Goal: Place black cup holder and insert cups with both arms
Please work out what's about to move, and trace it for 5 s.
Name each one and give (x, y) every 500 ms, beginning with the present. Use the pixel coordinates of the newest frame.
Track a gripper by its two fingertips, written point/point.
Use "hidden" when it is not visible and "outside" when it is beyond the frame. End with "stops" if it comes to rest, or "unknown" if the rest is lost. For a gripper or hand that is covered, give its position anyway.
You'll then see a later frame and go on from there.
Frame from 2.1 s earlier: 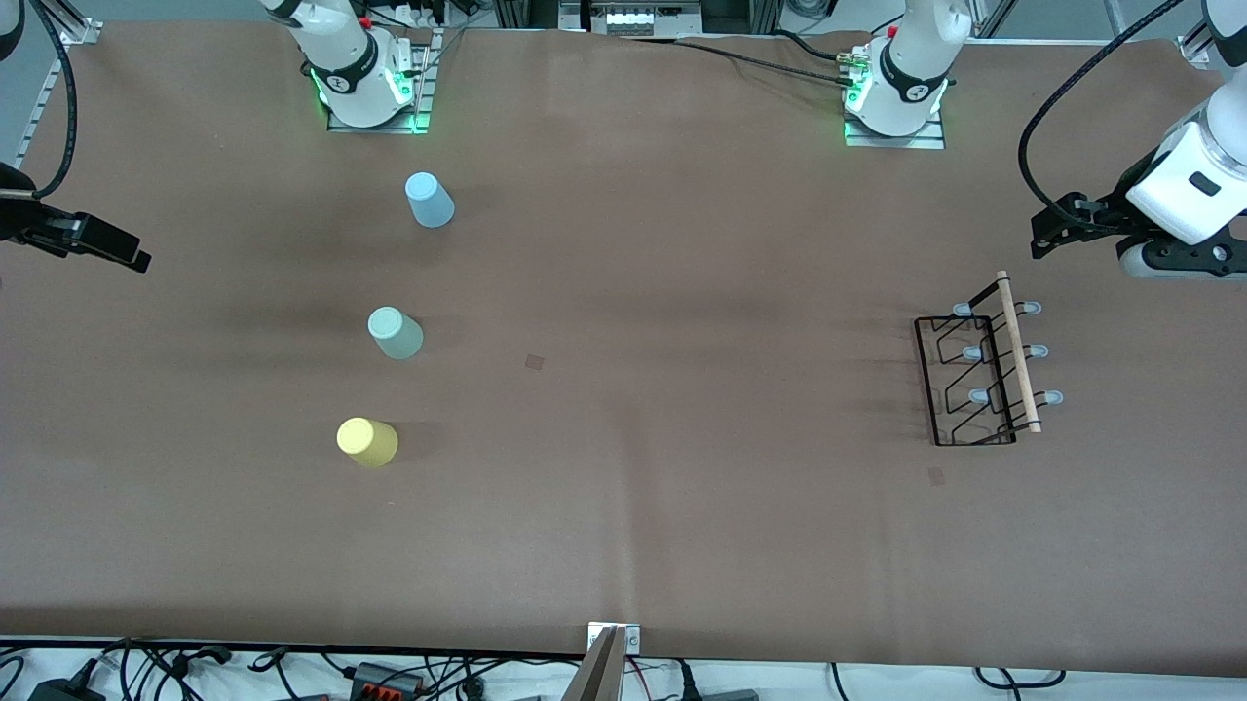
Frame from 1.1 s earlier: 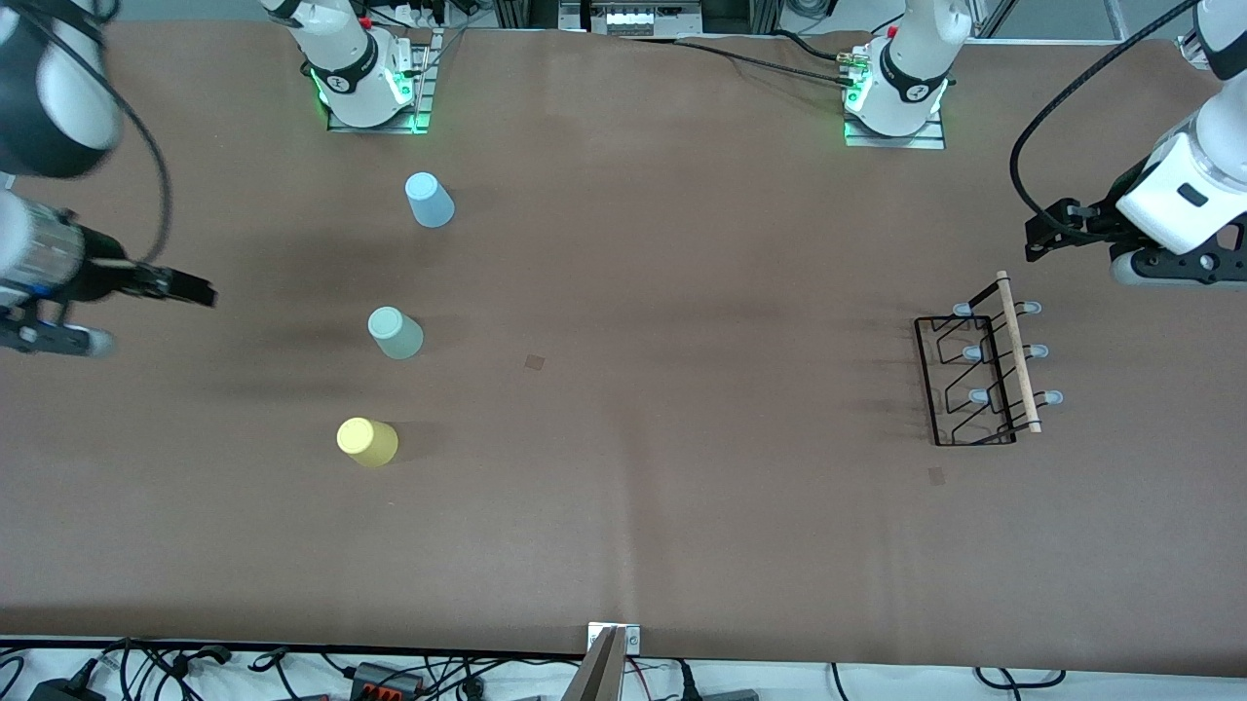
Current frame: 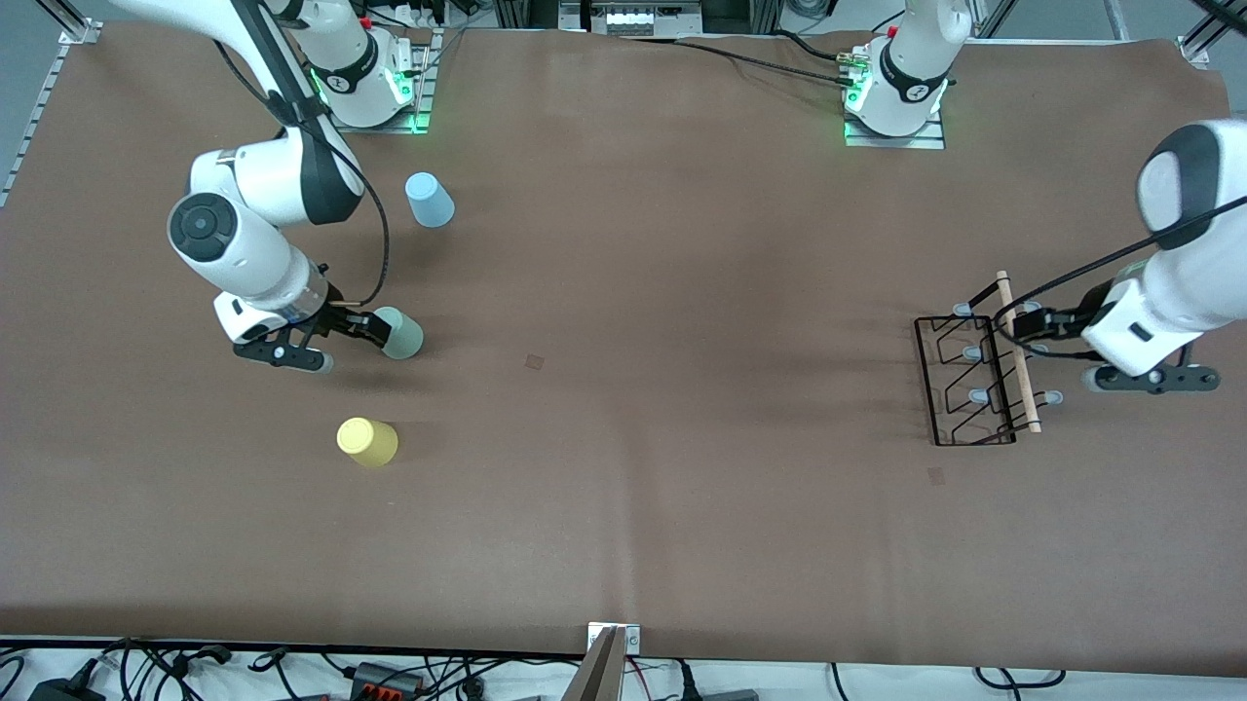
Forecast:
black wire cup holder with wooden handle: (980, 370) (980, 370) (981, 371) (983, 373) (964, 373) (876, 355) (770, 334) (679, 331) (634, 331) (620, 328) (606, 324)
pale green cup: (396, 333) (396, 333) (396, 333) (396, 333) (396, 333) (396, 333) (396, 333) (396, 333) (389, 333) (377, 334) (365, 335)
robot's left gripper: (1016, 339)/(1082, 339) (989, 360)/(1049, 361) (997, 355)/(1022, 356) (1007, 357)/(1017, 357) (1006, 357)/(1018, 358) (894, 336)/(906, 337) (781, 304)/(792, 305) (669, 302)/(679, 302) (604, 312)/(614, 311) (589, 301)/(600, 301) (620, 307)/(670, 306)
robot's right gripper: (328, 333)/(380, 343) (339, 335)/(390, 344) (340, 336)/(391, 345) (339, 336)/(390, 345) (341, 336)/(392, 345) (352, 332)/(401, 340) (358, 331)/(407, 338) (361, 330)/(409, 338) (364, 331)/(408, 339) (370, 334)/(404, 339) (351, 337)/(386, 342)

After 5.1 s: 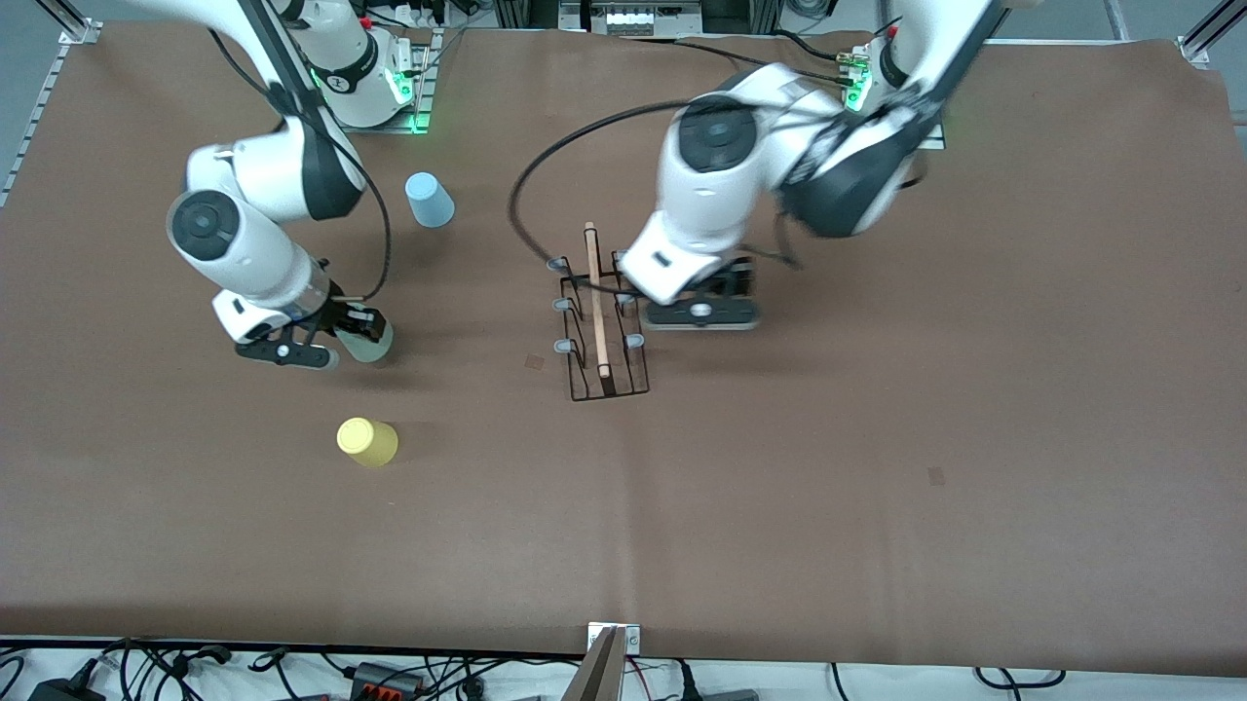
pale green cup: (362, 335) (441, 300) (520, 264) (556, 255) (561, 265) (563, 278) stops
robot's left gripper: (656, 300)/(717, 300) (869, 292)/(943, 301) (993, 291)/(1071, 304) (1019, 278)/(1096, 285) (1024, 256)/(1101, 263) stops
robot's right gripper: (338, 333)/(375, 338) (384, 292)/(424, 299) (514, 235)/(551, 248) (533, 243)/(569, 256) (534, 251)/(573, 265) (463, 269)/(518, 285) (330, 359)/(386, 369) (336, 412)/(391, 410) (317, 431)/(373, 429) (328, 432)/(383, 430) (336, 435)/(383, 433)

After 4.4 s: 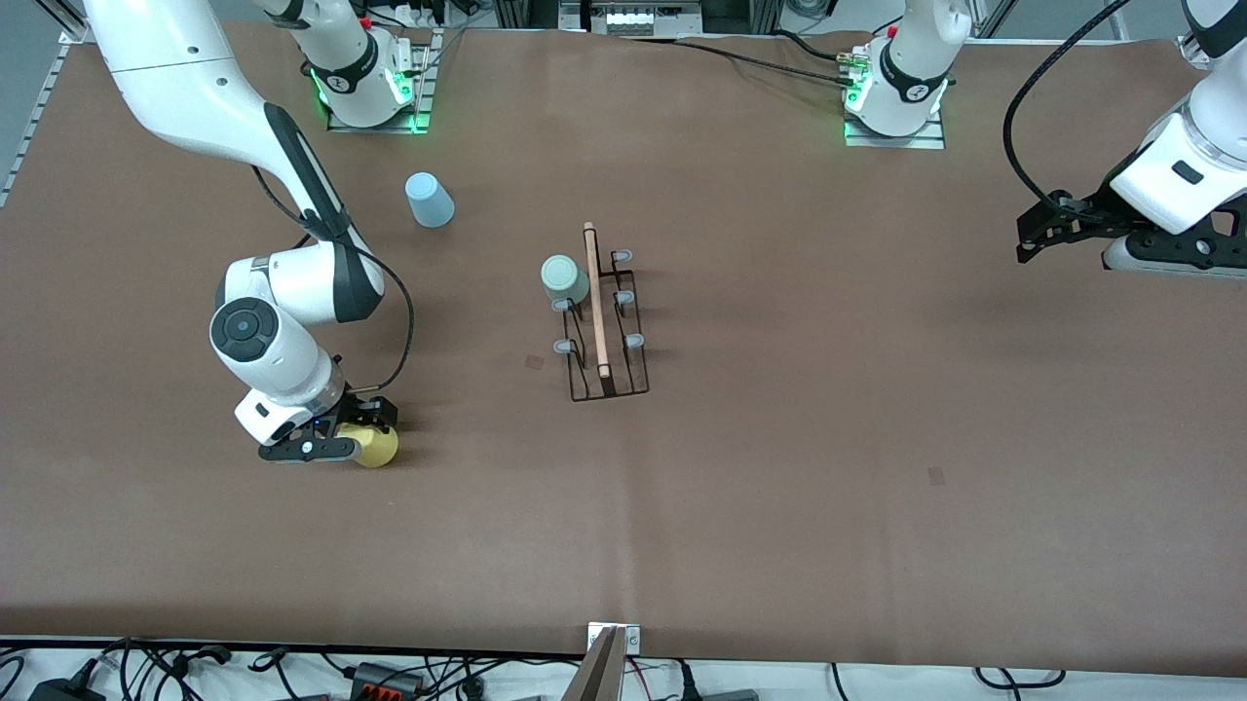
yellow cup: (366, 442) (366, 444) (366, 446) (361, 445) (448, 379) (538, 355) (548, 364) (559, 355) (565, 348) (559, 349) (550, 346)
robot's right gripper: (328, 431)/(383, 429) (336, 435)/(383, 433) (341, 440)/(379, 438) (333, 439)/(373, 437) (418, 366)/(460, 372) (526, 337)/(566, 345) (523, 352)/(562, 361) (532, 350)/(571, 358) (541, 346)/(580, 354) (530, 350)/(570, 360) (527, 342)/(567, 351)

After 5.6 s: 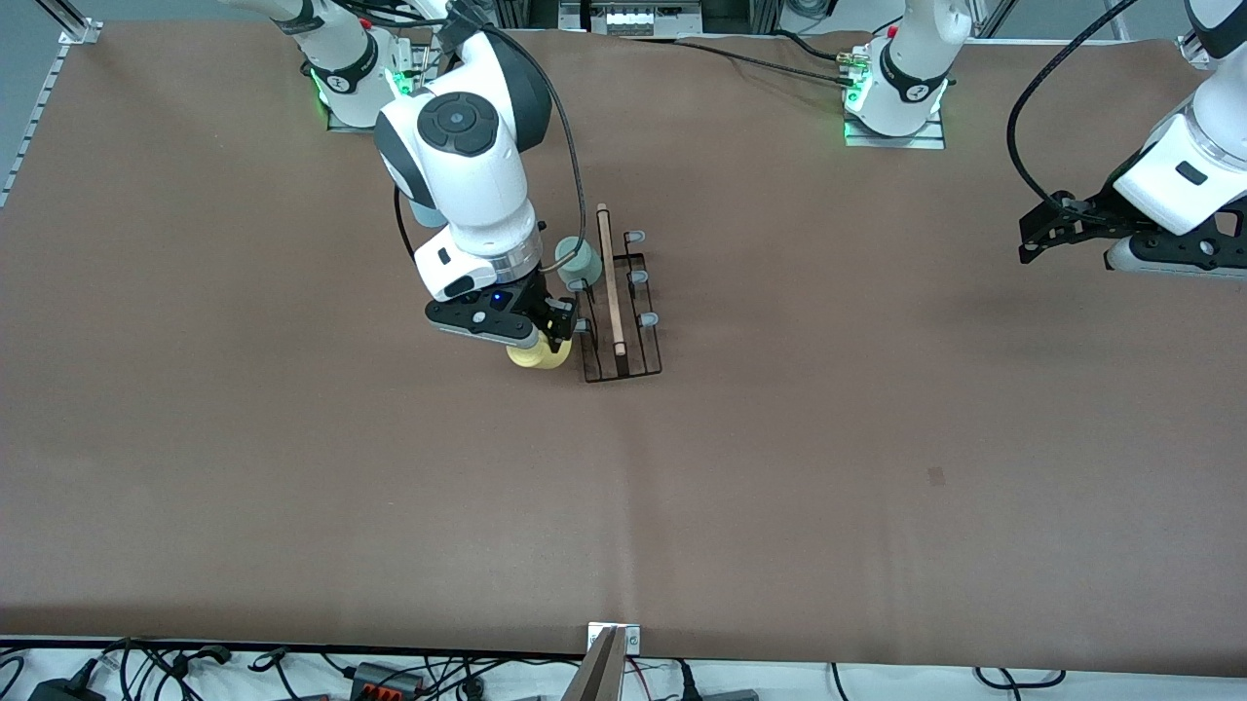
yellow cup: (538, 341) (555, 354) (569, 339) (569, 333) (576, 332) stops
robot's right gripper: (512, 339)/(554, 347) (530, 346)/(571, 356) (549, 327)/(589, 337) (546, 324)/(585, 333) (556, 315)/(595, 324) (545, 311)/(601, 324) (410, 319)/(473, 331) (170, 291)/(241, 296) (2, 252)/(75, 270) (24, 244)/(98, 259) (57, 254)/(134, 264)

